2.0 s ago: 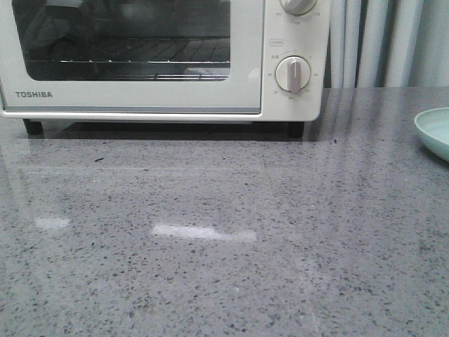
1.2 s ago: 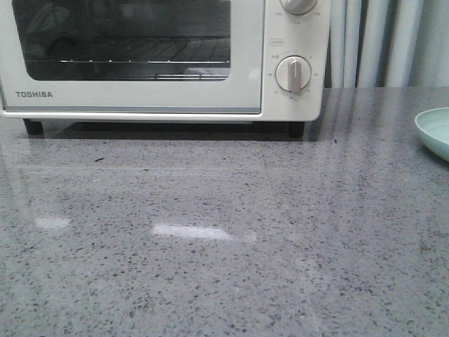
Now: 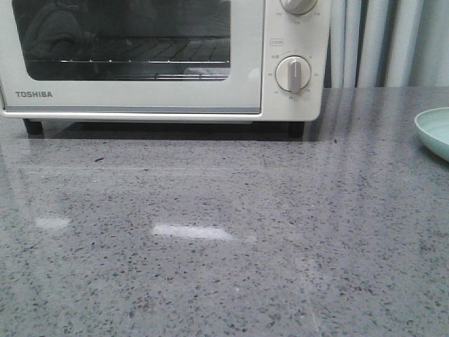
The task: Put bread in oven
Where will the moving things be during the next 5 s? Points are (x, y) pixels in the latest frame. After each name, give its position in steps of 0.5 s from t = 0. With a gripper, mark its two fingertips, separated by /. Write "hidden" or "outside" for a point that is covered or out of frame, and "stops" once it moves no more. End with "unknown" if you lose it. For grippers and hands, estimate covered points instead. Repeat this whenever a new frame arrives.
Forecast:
oven door with glass window: (131, 55) (131, 55) (131, 55) (131, 55) (131, 55) (130, 75) (128, 124) (126, 150) stops
metal wire rack: (144, 52) (144, 52) (144, 52) (144, 52) (144, 52) (142, 54) (139, 60) (136, 69) stops

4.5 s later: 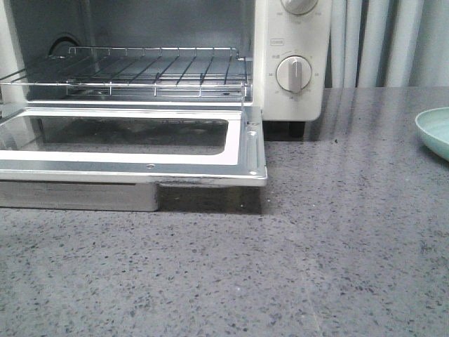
golden croissant bread: hidden hidden (365, 39) (210, 35) (149, 29) (139, 46) (153, 50) (162, 53) stops
black robot gripper: outside outside (445, 53)/(396, 39) (261, 49)/(228, 36) (194, 47)/(165, 35) (183, 62)/(146, 53) (181, 26)/(139, 49) (180, 4)/(135, 47) outside outside outside

